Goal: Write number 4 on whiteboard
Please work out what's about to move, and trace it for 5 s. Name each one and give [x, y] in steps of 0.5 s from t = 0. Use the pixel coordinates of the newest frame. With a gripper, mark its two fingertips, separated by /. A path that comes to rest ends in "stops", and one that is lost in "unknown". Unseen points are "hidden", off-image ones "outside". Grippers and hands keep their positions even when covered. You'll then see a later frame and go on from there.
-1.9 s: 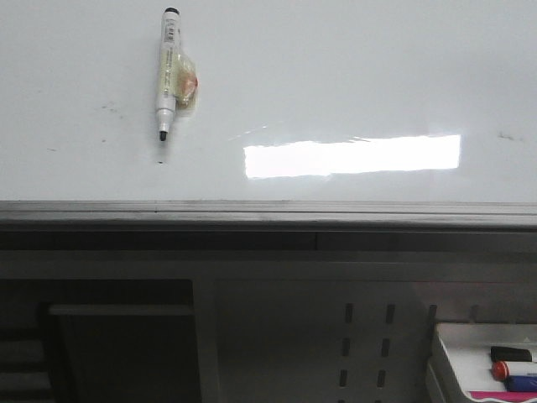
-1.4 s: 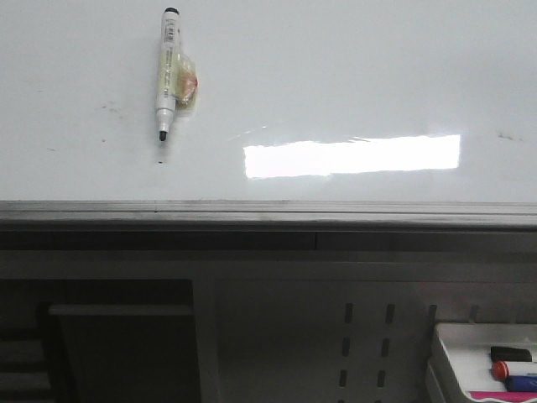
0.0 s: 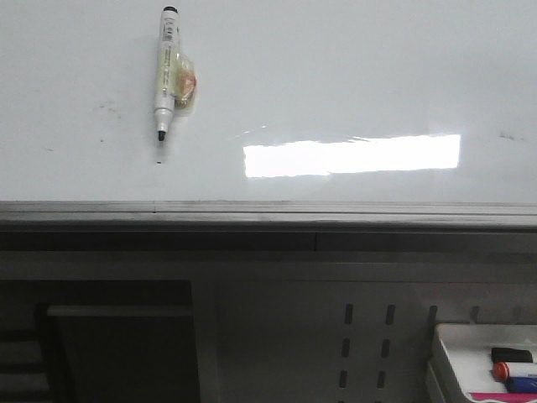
white marker with taped red magnet: [169, 74] [169, 74] [169, 74] [172, 76] [227, 56] [183, 23] [185, 44] [174, 62] [187, 77] [271, 118] [324, 105]
left gripper: outside outside [128, 102]/[186, 91] [175, 138]/[202, 134] [183, 153]/[197, 133] [116, 134]/[126, 63] [111, 158]/[120, 77] [94, 172]/[99, 88] [100, 173]/[119, 97] outside outside
right gripper: outside outside outside outside outside [348, 28]/[337, 2] [168, 97]/[138, 34] [130, 130]/[105, 71] [162, 145]/[138, 91] [252, 177]/[237, 128] [307, 144]/[299, 105]

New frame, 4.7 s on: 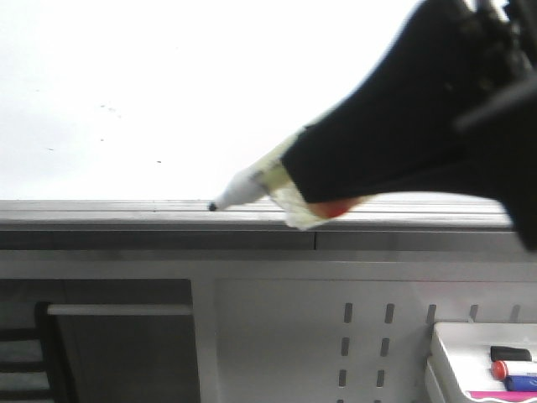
white marker with taped red magnet: [323, 141] [325, 81] [323, 38] [328, 32] [314, 57] [288, 91] [421, 78] [404, 51] [374, 35] [376, 47] [325, 108]
right gripper: [304, 195]/[294, 147] [309, 110]/[302, 77] [310, 51]/[305, 28] [316, 45]/[312, 23] [303, 73]/[298, 50] [278, 107]/[272, 84] [412, 93]/[405, 70] [393, 64]/[387, 41] [362, 48]/[357, 25] [367, 60]/[362, 38] [313, 125]/[306, 102]

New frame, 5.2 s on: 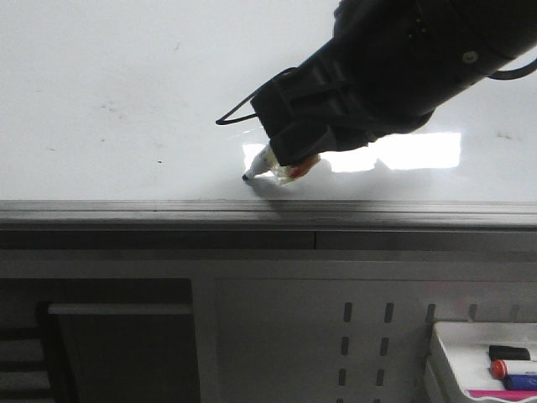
white marker with taped red magnet: [294, 143] [324, 21] [267, 24] [210, 27] [201, 65] [205, 97] [213, 73] [221, 50] [210, 50] [191, 64] [173, 77]
left gripper: outside outside outside [137, 54]/[161, 8] [153, 102]/[176, 36] [171, 145]/[193, 63] [180, 125]/[199, 64] [189, 105]/[206, 65] [187, 100]/[203, 72] [175, 103]/[196, 86] [164, 106]/[188, 99]
right gripper: [282, 162]/[274, 139] [323, 44]/[308, 12] [276, 51]/[252, 11] [229, 59]/[196, 10] [221, 100]/[188, 43] [222, 140]/[191, 76] outside outside outside outside outside

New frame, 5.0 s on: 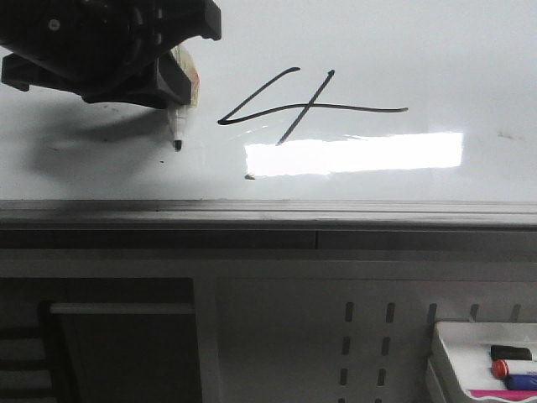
white marker with taped red magnet: [173, 77] [169, 75] [166, 73] stops
left gripper: [164, 106]/[188, 99] [160, 108]/[188, 102] [157, 111]/[187, 106] [155, 113]/[187, 107] outside outside outside outside outside outside outside

